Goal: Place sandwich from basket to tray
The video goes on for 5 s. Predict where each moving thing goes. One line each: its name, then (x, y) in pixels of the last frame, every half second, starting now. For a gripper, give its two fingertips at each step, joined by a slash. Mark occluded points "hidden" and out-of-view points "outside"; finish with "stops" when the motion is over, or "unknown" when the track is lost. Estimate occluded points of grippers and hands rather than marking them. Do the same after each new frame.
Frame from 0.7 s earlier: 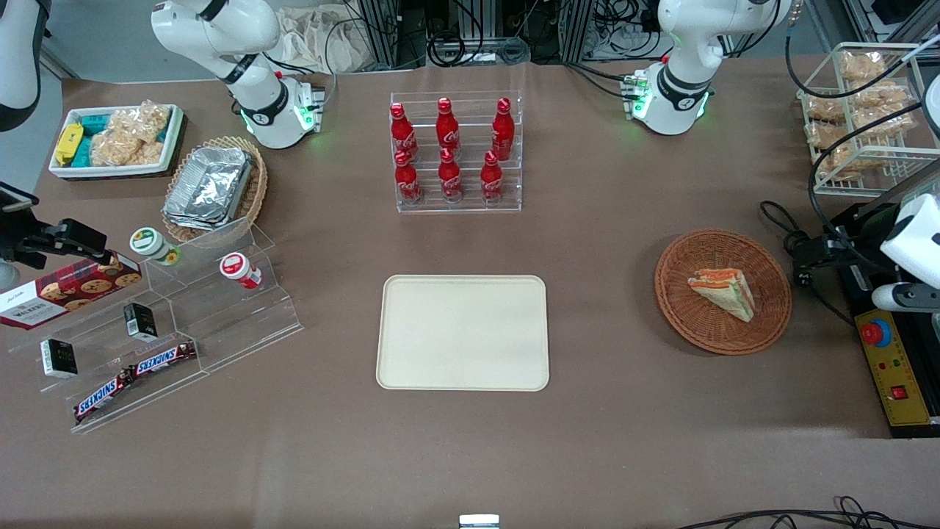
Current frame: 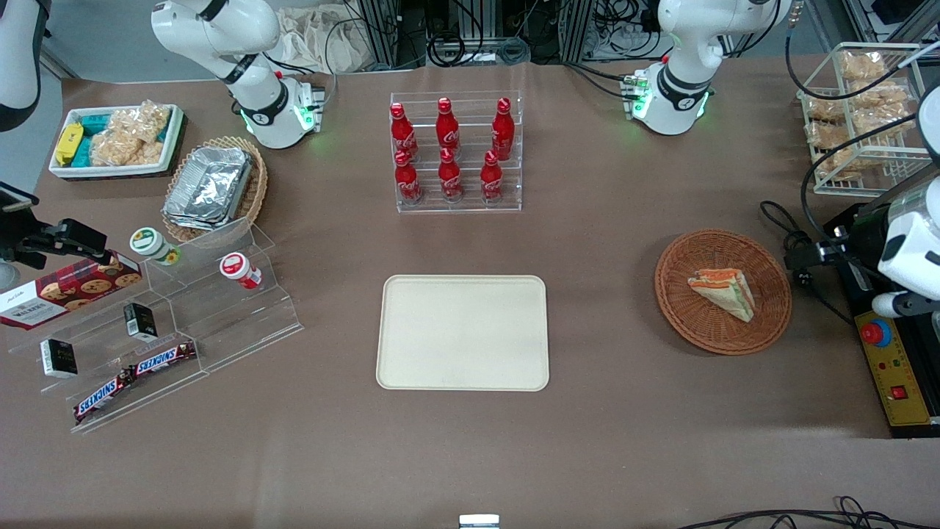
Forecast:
triangular sandwich: (724, 291) (724, 291) (724, 291) (724, 291) (724, 291) (724, 291) (730, 289) (736, 286) (740, 283) (644, 302) (541, 324)
right gripper: (795, 276)/(790, 247) (775, 286)/(775, 258) (756, 296)/(759, 269) (738, 304)/(746, 279) (736, 303)/(743, 280) (733, 303)/(740, 281) (736, 297)/(744, 277) (739, 290)/(749, 273) (740, 283)/(752, 268) (641, 303)/(656, 295) (533, 326)/(550, 326)

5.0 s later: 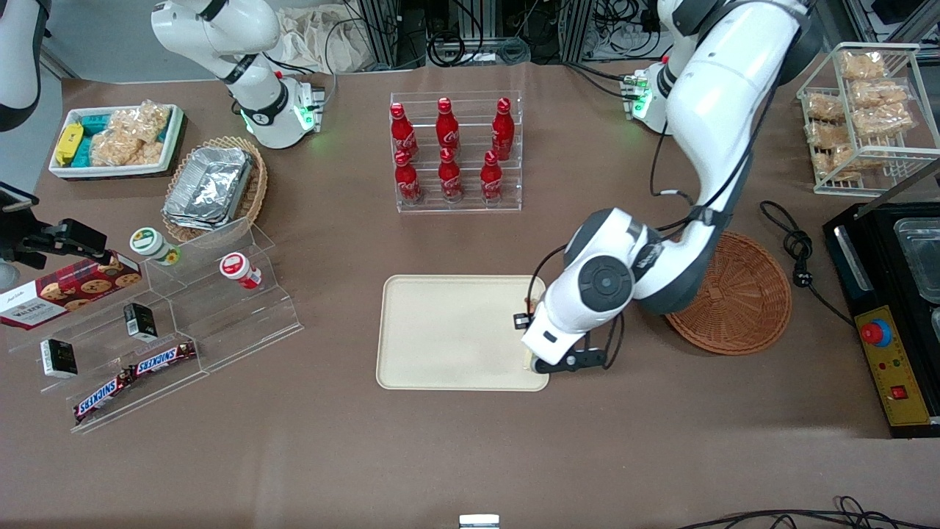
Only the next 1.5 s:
triangular sandwich: (539, 325) (529, 327) (519, 328) (515, 329)
right gripper: (530, 326)/(548, 326) (520, 327)/(539, 327) (509, 329)/(531, 329) (572, 327)/(599, 329)

